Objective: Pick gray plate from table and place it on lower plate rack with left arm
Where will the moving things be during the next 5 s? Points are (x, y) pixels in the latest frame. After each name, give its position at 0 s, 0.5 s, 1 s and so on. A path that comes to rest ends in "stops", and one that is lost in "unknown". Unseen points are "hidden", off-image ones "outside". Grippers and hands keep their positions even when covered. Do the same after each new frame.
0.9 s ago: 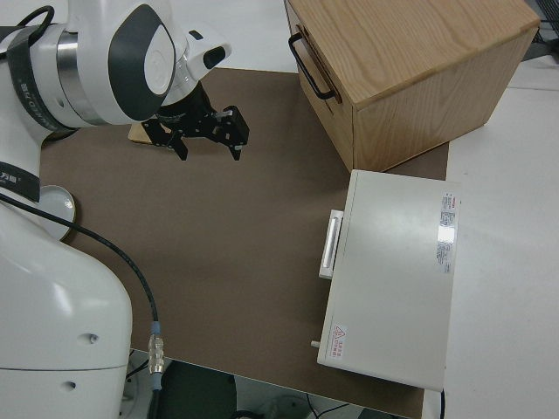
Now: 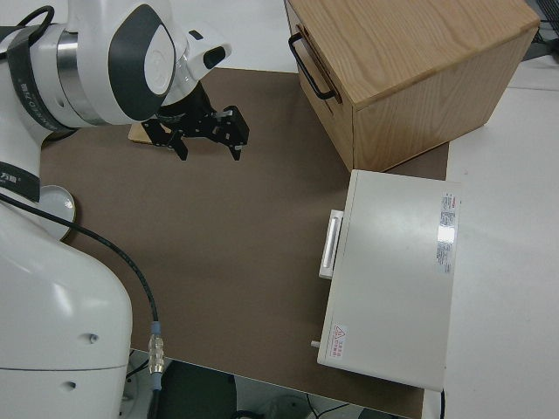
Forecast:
gray plate: (47, 214) (47, 214) (47, 214) (47, 214) (47, 214) (47, 214) (47, 214) (47, 214) (47, 205) (46, 196) hidden

